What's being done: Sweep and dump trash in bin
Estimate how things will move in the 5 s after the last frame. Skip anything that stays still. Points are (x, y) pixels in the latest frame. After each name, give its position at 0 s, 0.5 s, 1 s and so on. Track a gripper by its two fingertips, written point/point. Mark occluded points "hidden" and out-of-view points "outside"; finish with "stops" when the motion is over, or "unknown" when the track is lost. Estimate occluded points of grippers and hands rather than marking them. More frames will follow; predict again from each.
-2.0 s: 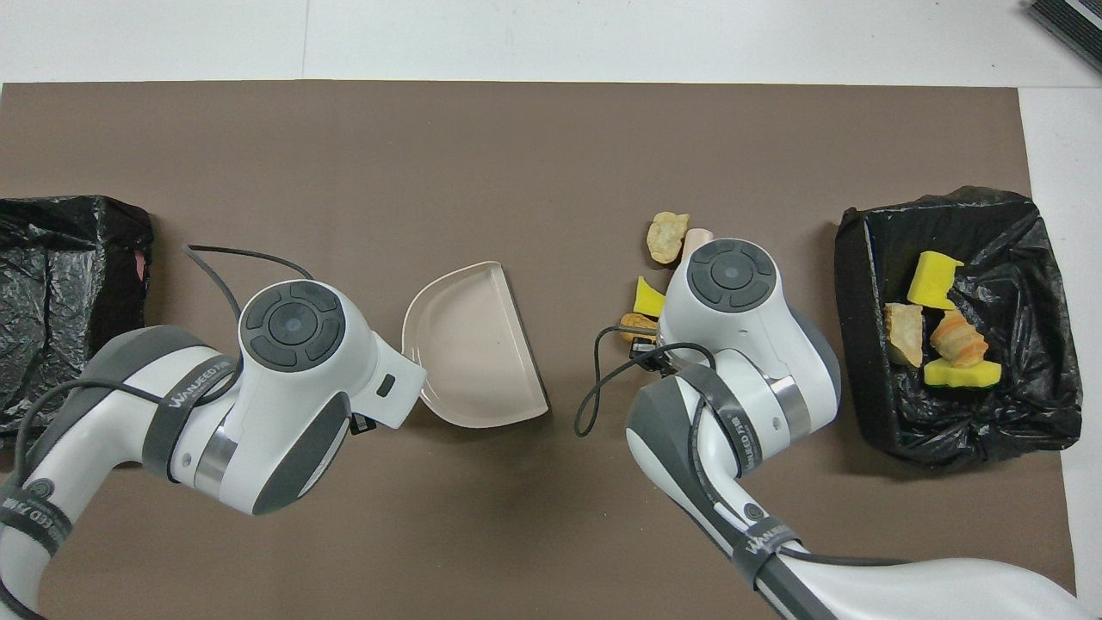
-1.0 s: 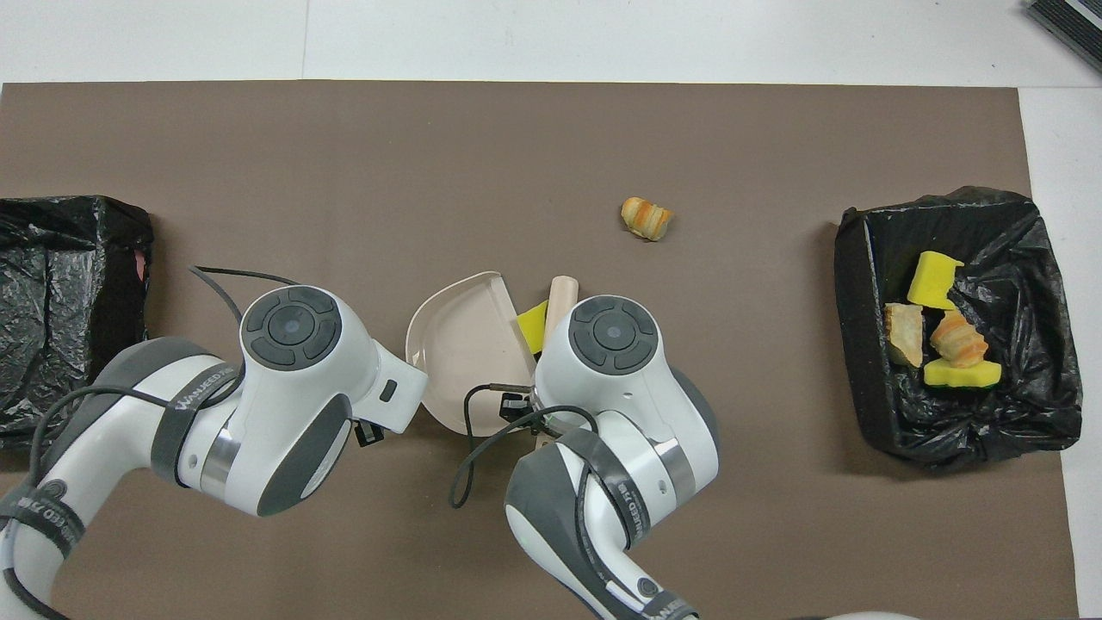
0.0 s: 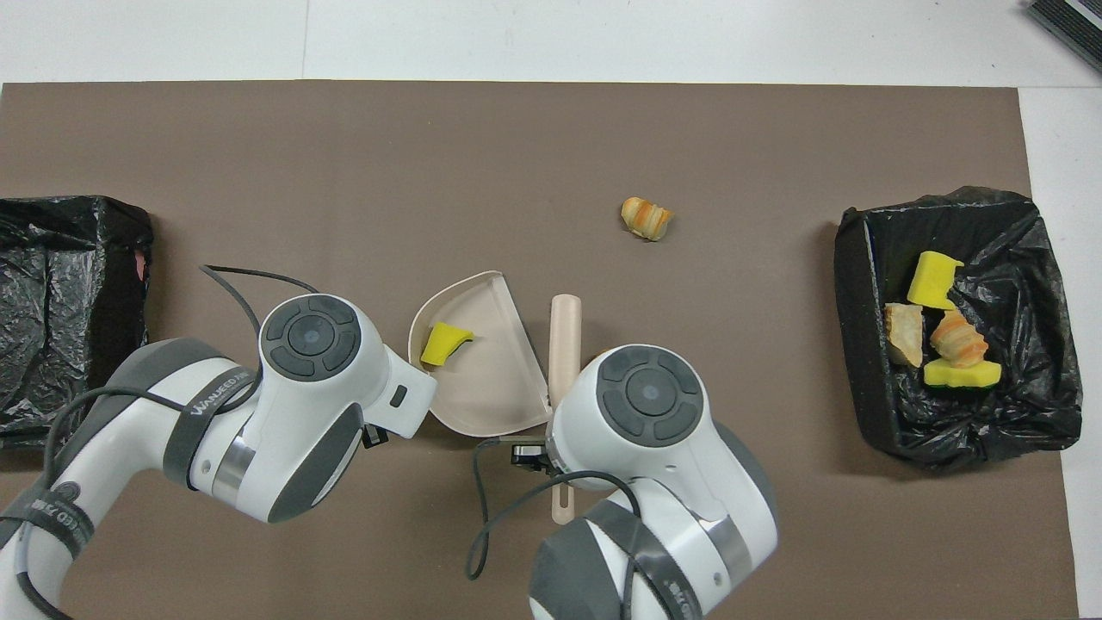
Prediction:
beige dustpan: (456, 358) (470, 362) (470, 362) (470, 362) (471, 359) (471, 346) (470, 332) (468, 329) (468, 329) (468, 329) (445, 317)
beige hand brush: (563, 406) (662, 406) (681, 393) (591, 407) (563, 375) (626, 278) (709, 192) (686, 200) (593, 266) hidden hidden
yellow sponge piece: (448, 343) (454, 346) (455, 346) (455, 346) (455, 343) (455, 331) (446, 318) (444, 315) (444, 315) (444, 315) (420, 305)
striped croissant piece: (646, 219) (646, 219) (646, 219) (646, 219) (646, 219) (646, 219) (646, 219) (640, 220) hidden hidden (468, 316)
brown nugget: hidden (599, 370) (599, 370) (558, 379) (520, 372) (521, 355) (514, 331) (513, 325) (513, 325) (492, 346) (454, 352)
robot's left gripper: (373, 408)/(366, 387) (384, 412)/(377, 391) (384, 413)/(376, 392) (384, 413)/(376, 392) (384, 413)/(376, 392) (393, 403)/(384, 383) stops
robot's right gripper: (573, 466)/(552, 465) (678, 468)/(658, 467) (699, 454)/(680, 453) (583, 471)/(565, 470) (560, 445)/(542, 444) (639, 333)/(621, 334) (749, 236)/(732, 241) (714, 243)/(699, 251) (612, 310)/(597, 317) (552, 379)/(536, 386) (599, 368)/(581, 373)

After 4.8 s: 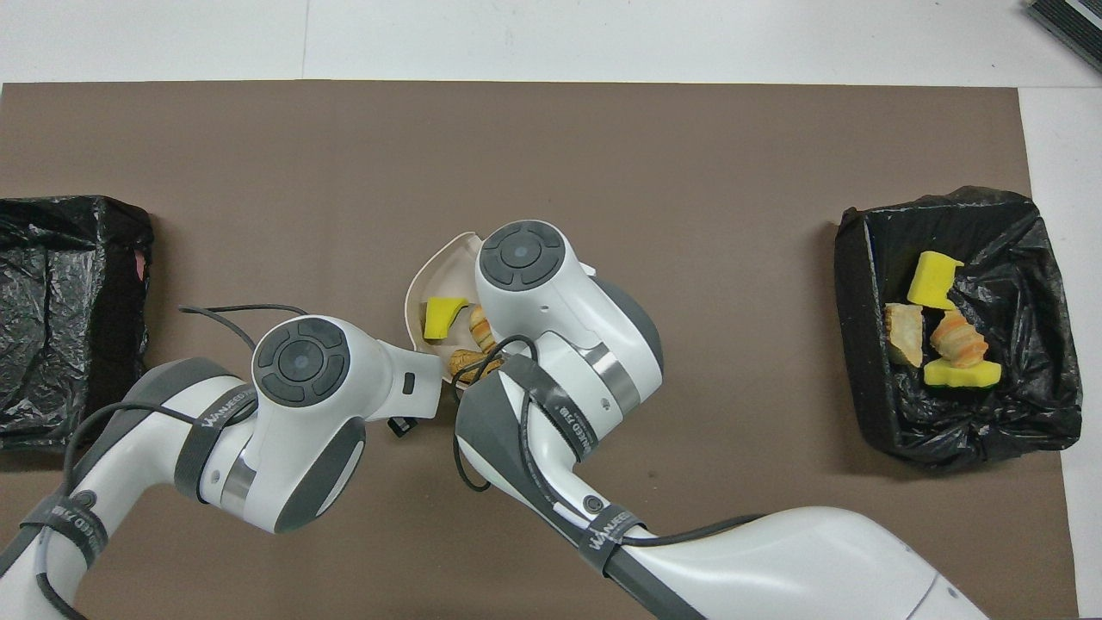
beige dustpan: (468, 329) (418, 303) (368, 278) (200, 264) (91, 307) (5, 346) hidden hidden hidden hidden hidden
beige hand brush: hidden hidden (591, 422) (542, 489) (538, 504) (535, 516) stops
yellow sponge piece: (444, 315) (392, 293) (340, 271) (198, 246) hidden hidden hidden hidden hidden hidden hidden
striped croissant piece: (489, 329) (443, 301) (397, 273) (263, 238) hidden hidden (34, 308) stops
brown nugget: (474, 363) (432, 340) (390, 316) (260, 281) hidden hidden (0, 372) (10, 361) stops
robot's left gripper: (396, 397)/(382, 380) (388, 383)/(374, 367) (304, 366)/(285, 351) (102, 352)/(80, 340) outside outside outside outside outside outside outside
robot's right gripper: (559, 381)/(542, 388) (653, 371)/(634, 374) (612, 487)/(592, 489) (557, 573)/(537, 575) (551, 591)/(532, 592) (558, 578)/(521, 579) (594, 491)/(527, 477) (726, 340)/(660, 313) (896, 290)/(814, 262) (965, 310)/(871, 286) (995, 309)/(898, 288)

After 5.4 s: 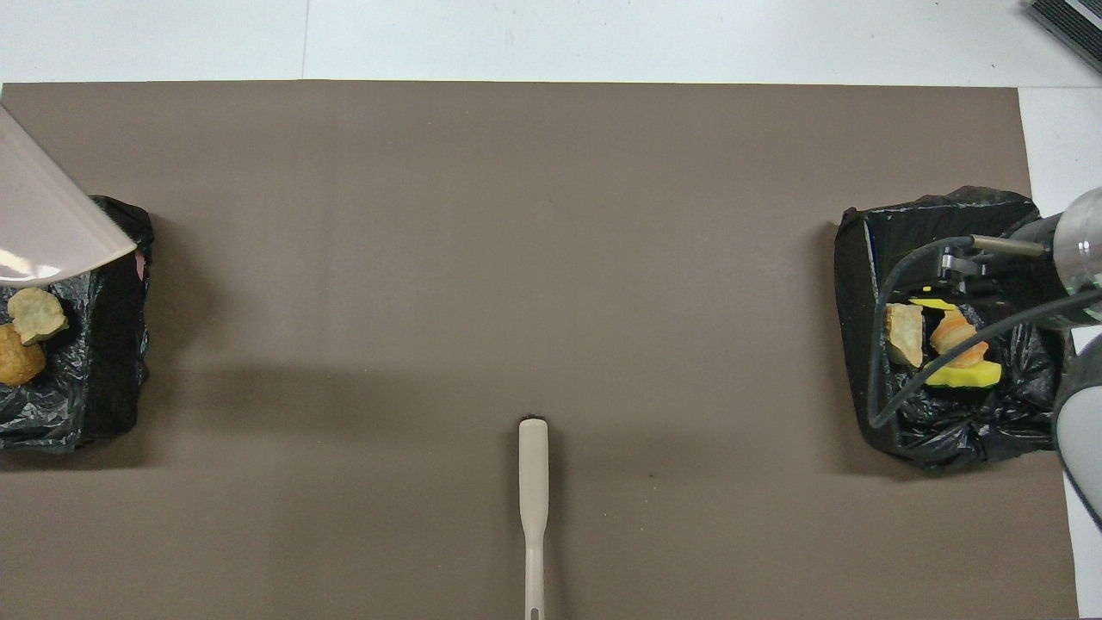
beige dustpan: (28, 215) (147, 164) (355, 190) (508, 221) (556, 261) stops
robot's left gripper: outside (91, 266)/(59, 254) (353, 265)/(325, 262) (533, 304)/(510, 304) (567, 346)/(545, 345) (565, 346)/(544, 345) (554, 308)/(493, 312) (445, 272)/(375, 278) (310, 300)/(236, 300) (180, 311)/(101, 311) (114, 265)/(26, 268)
robot's right gripper: (994, 310)/(895, 291) (1004, 309)/(904, 290) (1012, 309)/(913, 289) (1023, 306)/(924, 290) (1025, 298)/(926, 283) (1022, 292)/(922, 278) stops

